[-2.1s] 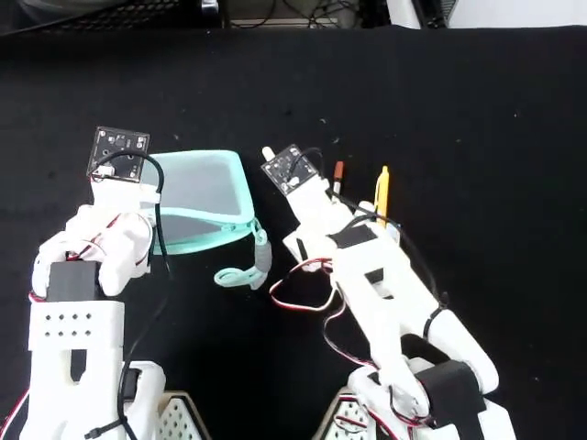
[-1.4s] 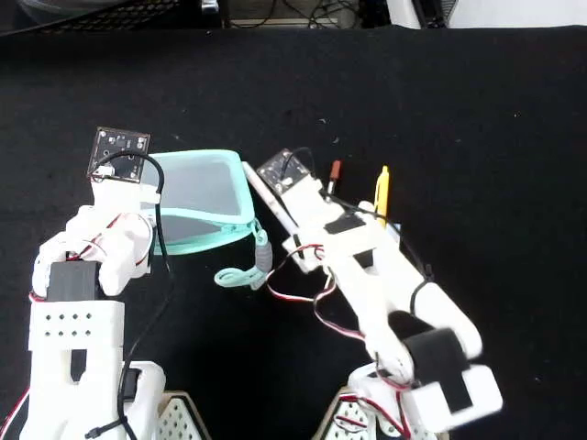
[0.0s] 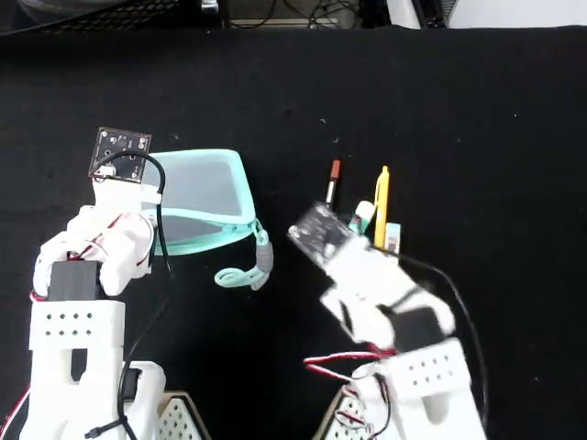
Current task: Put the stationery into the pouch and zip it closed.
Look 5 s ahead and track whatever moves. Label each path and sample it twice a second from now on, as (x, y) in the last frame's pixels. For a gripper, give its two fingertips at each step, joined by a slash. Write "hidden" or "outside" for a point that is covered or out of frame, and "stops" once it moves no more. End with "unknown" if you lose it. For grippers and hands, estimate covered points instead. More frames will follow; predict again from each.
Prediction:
white pen: (326, 270) hidden hidden hidden hidden hidden hidden hidden hidden (327, 215) (259, 232)
right gripper: (341, 295)/(350, 289) (317, 265)/(325, 258) (307, 252)/(315, 245) (310, 232)/(318, 225) (314, 229)/(334, 218) (314, 251)/(345, 233) (296, 263)/(320, 246) (292, 264)/(307, 252) (299, 243)/(309, 236) (301, 198)/(319, 187) (234, 219)/(251, 200)

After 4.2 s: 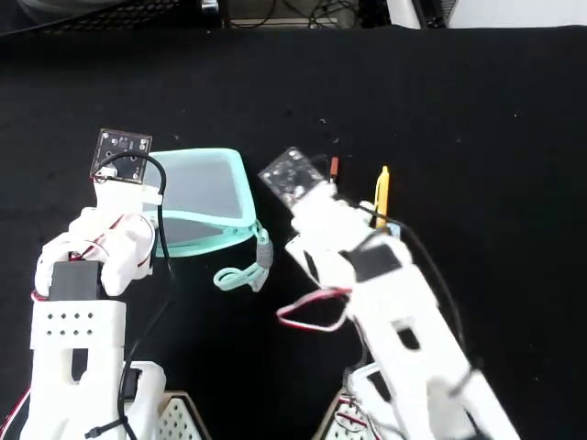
mint green mesh zipper pouch: (194, 202) (194, 202) (194, 202) (194, 201) (193, 200) (193, 198) (194, 194) (195, 190) stops
white pen: hidden (310, 219) (238, 235) (219, 230) (200, 226) (188, 224) hidden hidden hidden hidden hidden
left gripper: (143, 214)/(148, 214) (143, 214)/(148, 214) (143, 214)/(148, 214) (142, 214)/(147, 214) (142, 214)/(146, 214) (141, 208)/(145, 209) (140, 194)/(145, 195) (139, 181)/(144, 181) (138, 172)/(143, 172) stops
right gripper: (303, 231)/(313, 225) (284, 195)/(304, 181) (214, 227)/(230, 206) (197, 225)/(211, 206) (180, 224)/(193, 206) (171, 217)/(185, 196) (174, 203)/(193, 171) (178, 189)/(201, 147) (227, 182)/(256, 145) (345, 186)/(382, 176) (331, 181)/(356, 176)

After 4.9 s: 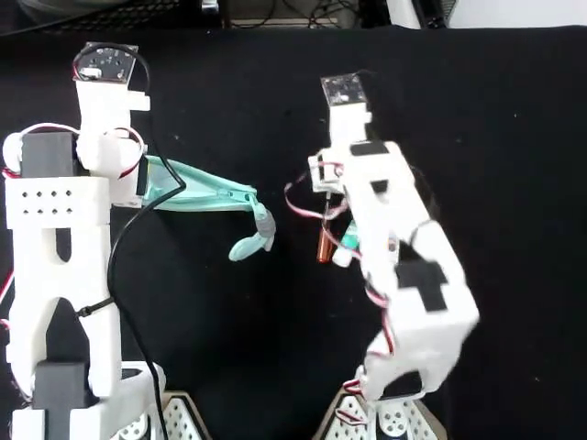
black marker with brown caps: (329, 210) (341, 213) (347, 222) (348, 189) (341, 205) (333, 235) (331, 283) (333, 315) (339, 310) (347, 296) (326, 262)
right gripper: (330, 181)/(358, 175) (335, 181)/(348, 178) (340, 184)/(349, 182) (326, 140)/(342, 135) (312, 159)/(330, 151) (299, 196)/(316, 187) (299, 244)/(313, 236) (307, 280)/(317, 273) (312, 269)/(323, 262) (316, 247)/(329, 240) (295, 220)/(310, 209)

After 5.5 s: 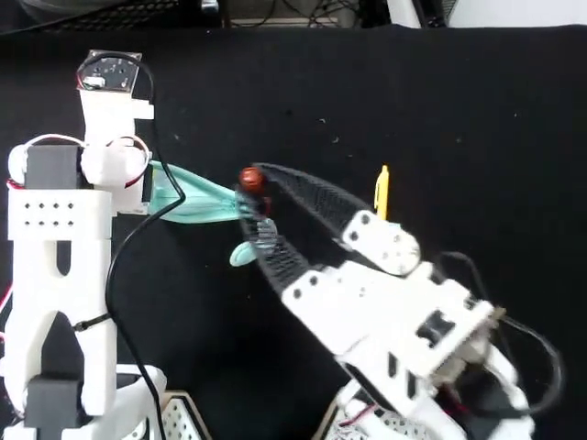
black marker with brown caps: (260, 197) (226, 181) (193, 164) (184, 156) (195, 194) (202, 201) stops
green and white glue stick: hidden hidden (357, 236) (357, 236) (357, 236) (357, 236) hidden (357, 236) (358, 235) (361, 252) (361, 250)
right gripper: (238, 186)/(254, 165) (196, 164)/(213, 145) (153, 142)/(172, 125) (150, 126)/(170, 111) (177, 194)/(191, 177) (185, 225)/(210, 186) (300, 161)/(320, 146) (342, 192)/(368, 184) (343, 212)/(369, 205) (345, 231)/(364, 225) (345, 230)/(364, 225)

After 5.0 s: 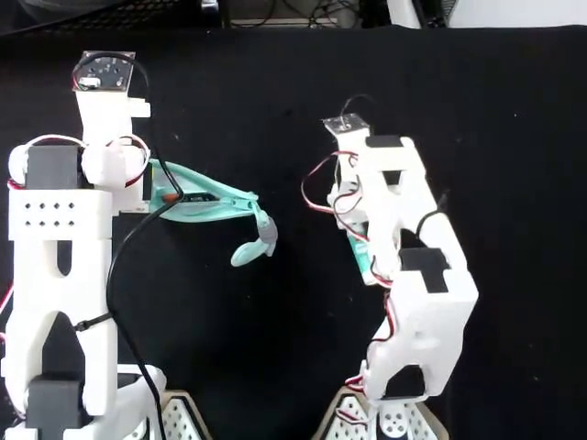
green and white glue stick: (361, 250) (344, 222) (248, 186) (204, 186) (195, 184) (207, 179) (196, 192) (186, 201) stops
right gripper: (345, 230)/(364, 225) (327, 198)/(349, 191) (216, 174)/(241, 146) (175, 179)/(198, 151) (169, 177)/(191, 151) (187, 170)/(209, 148) (190, 186)/(224, 148) (271, 164)/(310, 139) (354, 170)/(387, 167) (368, 182)/(393, 181) (387, 181)/(401, 182)

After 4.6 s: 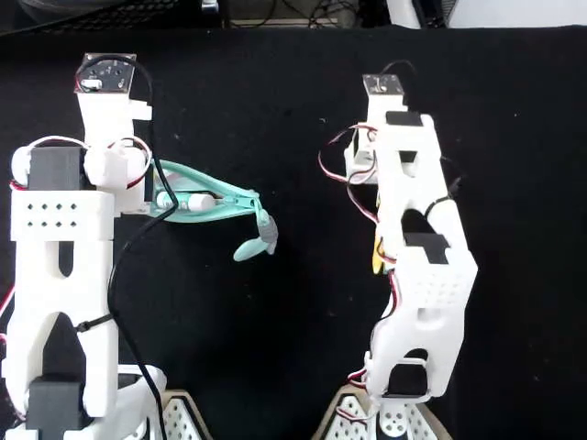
yellow pen: (381, 219) (387, 218) (379, 220) (370, 222) (369, 225) (369, 211) (332, 160) (251, 164) (207, 174) (192, 190) (195, 205)
right gripper: (369, 182)/(393, 181) (392, 181)/(404, 182) (377, 183)/(389, 183) (363, 185)/(375, 183) (361, 187)/(371, 185) (360, 166)/(371, 164) (299, 111)/(324, 101) (226, 143)/(250, 125) (181, 166)/(203, 147) (170, 183)/(192, 159) (206, 194)/(242, 145)

